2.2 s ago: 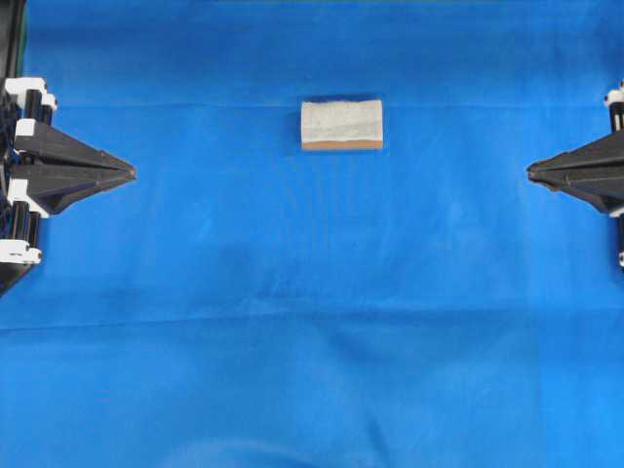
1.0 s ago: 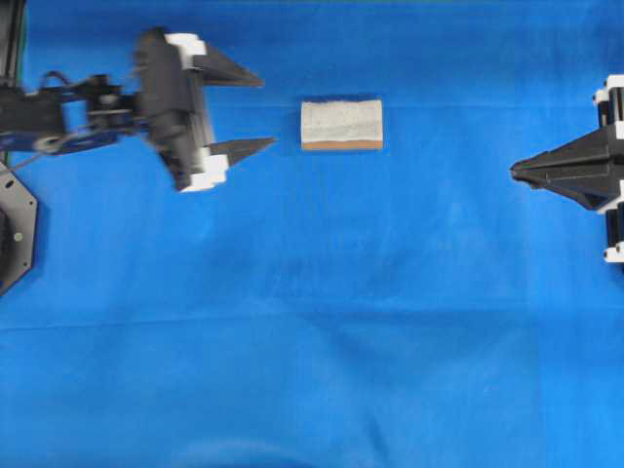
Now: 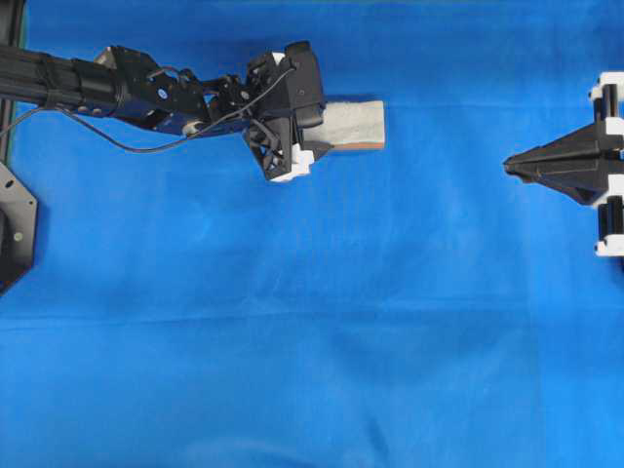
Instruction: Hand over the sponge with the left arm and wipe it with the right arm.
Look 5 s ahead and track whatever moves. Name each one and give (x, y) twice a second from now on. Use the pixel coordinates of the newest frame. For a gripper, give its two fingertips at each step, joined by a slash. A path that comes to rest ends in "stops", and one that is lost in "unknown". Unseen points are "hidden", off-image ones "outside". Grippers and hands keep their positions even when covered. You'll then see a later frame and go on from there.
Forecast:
grey and orange sponge: (344, 125) (344, 131) (345, 148) (345, 185) (344, 195) (344, 195) (344, 195) (342, 195) (340, 196) (348, 196) (352, 207)
robot's left gripper: (325, 93)/(336, 151) (327, 108)/(331, 131) (331, 141)/(335, 166) (327, 185)/(331, 210) (327, 186)/(331, 212) (327, 186)/(331, 212) (327, 186)/(331, 212) (327, 188)/(330, 210) (323, 164)/(331, 229) (278, 159)/(284, 225) (273, 157)/(278, 224)
robot's right gripper: (514, 178)/(513, 156) (513, 177)/(513, 156) (508, 168)/(508, 147) (494, 171)/(494, 150) (448, 192)/(449, 137) (386, 221)/(388, 147) (353, 231)/(355, 161) (346, 220)/(347, 171) (348, 212)/(349, 182) (368, 210)/(369, 180) (366, 217)/(367, 189)

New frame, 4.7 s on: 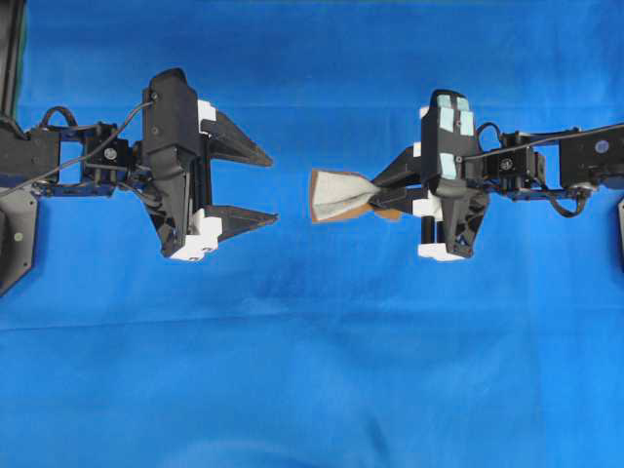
grey and orange sponge: (353, 196) (351, 213) (347, 207) (351, 150) (348, 152) (338, 245) (349, 176) (357, 135) (343, 235) (342, 236) (345, 205)
robot's right gripper: (370, 210)/(370, 180) (362, 226)/(363, 199) (356, 224)/(358, 199) (366, 144)/(373, 121) (357, 173)/(363, 150) (352, 269)/(354, 243) (360, 197)/(365, 173) (371, 144)/(379, 121) (353, 256)/(357, 231) (354, 274)/(356, 248) (359, 191)/(364, 167)

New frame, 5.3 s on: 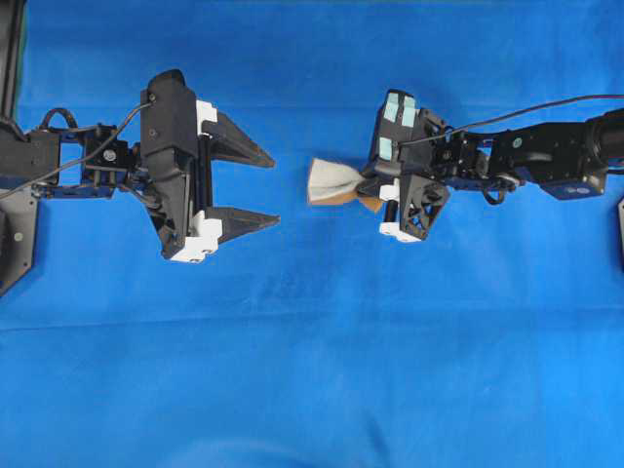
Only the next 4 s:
robot's left gripper: (275, 158)/(280, 224) (275, 158)/(280, 225) (275, 158)/(280, 225) (275, 158)/(280, 225) (275, 158)/(280, 225) (268, 154)/(272, 222) (194, 141)/(193, 214) (103, 141)/(97, 216) (84, 156)/(77, 227)
robot's right gripper: (360, 198)/(365, 174) (359, 228)/(365, 169) (355, 228)/(360, 168) (360, 218)/(365, 153) (367, 208)/(372, 139) (380, 205)/(385, 134) (471, 197)/(474, 118) (561, 206)/(561, 126) (567, 214)/(568, 141)

